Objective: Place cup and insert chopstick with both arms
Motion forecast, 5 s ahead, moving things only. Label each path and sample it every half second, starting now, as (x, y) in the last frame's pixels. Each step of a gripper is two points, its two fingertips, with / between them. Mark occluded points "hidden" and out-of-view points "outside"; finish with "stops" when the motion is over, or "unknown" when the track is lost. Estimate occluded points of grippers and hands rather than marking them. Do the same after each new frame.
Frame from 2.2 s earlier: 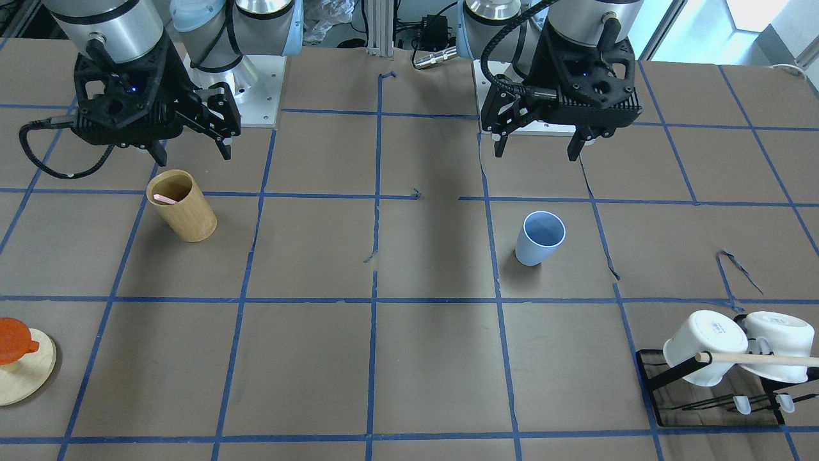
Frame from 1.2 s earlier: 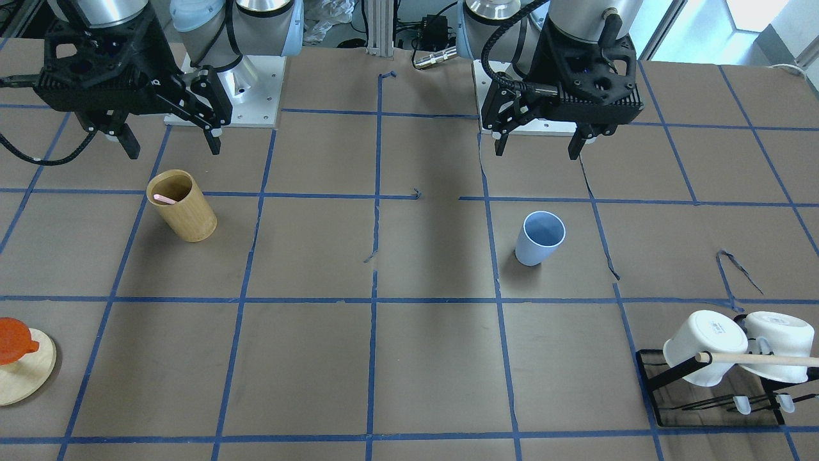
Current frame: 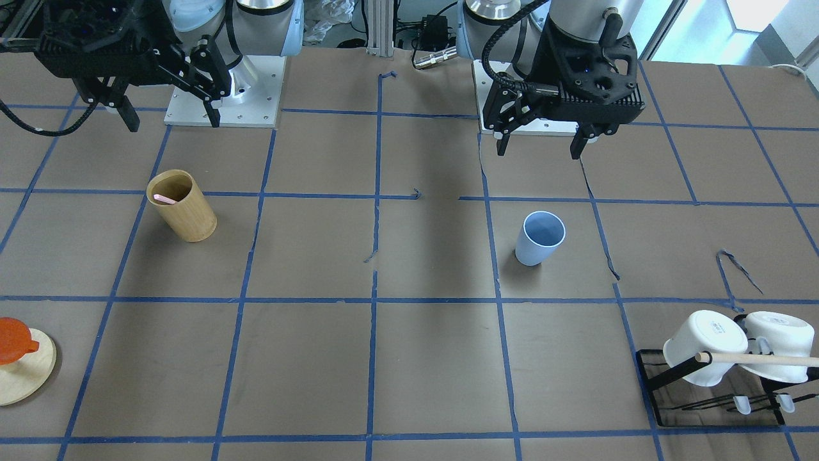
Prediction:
light blue cup: (540, 238) (540, 238) (540, 238) (540, 238) (529, 243) (504, 255) (480, 267) (442, 289) (411, 302) (381, 314) (363, 321)
robot's left gripper: (572, 154)/(504, 151) (574, 156)/(506, 154) (559, 198)/(502, 196) (545, 223)/(499, 220) (531, 231)/(509, 229) (523, 242)/(520, 242) (468, 256)/(466, 256) (395, 292)/(393, 292) (358, 309)/(355, 308) (368, 321)/(331, 310) (399, 293)/(338, 276)
robot's right gripper: (212, 94)/(138, 99) (220, 41)/(143, 53) (227, 62)/(152, 77) (214, 46)/(136, 56) (212, 26)/(133, 35) (212, 124)/(132, 134) (221, 142)/(146, 152) (223, 138)/(159, 147) (200, 181)/(138, 190) (191, 189)/(132, 197) (184, 192)/(141, 199)

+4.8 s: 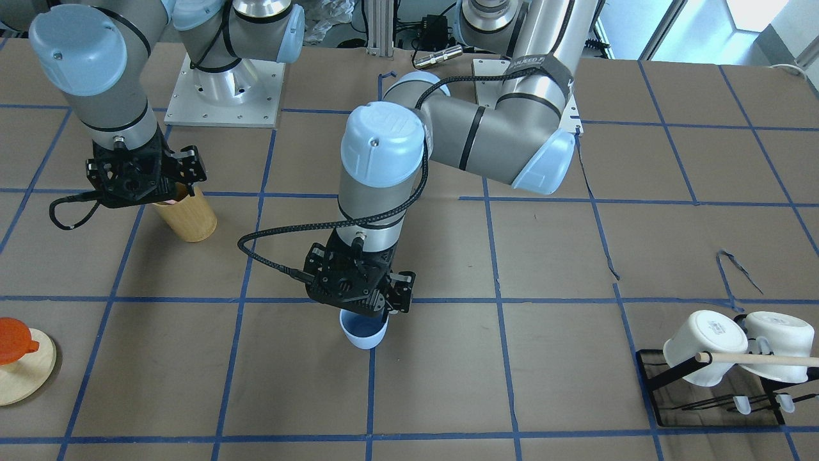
pink chopstick: (173, 204) (167, 202) (160, 199) (186, 207) (240, 222) (294, 238) (326, 256) (339, 275) (352, 295) (357, 310) (353, 320)
robot's left gripper: (385, 315)/(328, 298) (434, 233)/(371, 220) (503, 163)/(440, 154) (571, 153)/(505, 144) (583, 152)/(517, 144) stops
robot's right gripper: (189, 190)/(135, 198) (170, 196)/(156, 198) (155, 192)/(150, 194) (130, 163)/(122, 164) (169, 146)/(161, 147) (272, 196)/(265, 196) (338, 253)/(330, 254) (353, 273)/(346, 273) (356, 287)/(349, 287) (355, 294)/(348, 294) (374, 287)/(337, 289)

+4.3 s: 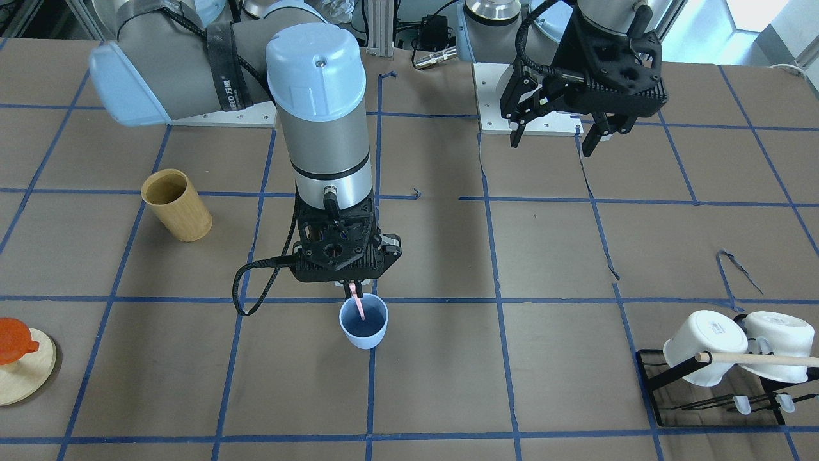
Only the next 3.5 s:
pink chopstick: (358, 305) (355, 315) (352, 325) (348, 335) stops
robot's right gripper: (356, 292)/(349, 292) (358, 296)/(346, 296) (375, 266)/(323, 269) (260, 201)/(202, 203) (218, 145)/(161, 147) (219, 140)/(155, 145) (223, 167)/(149, 173) (235, 170)/(161, 179)

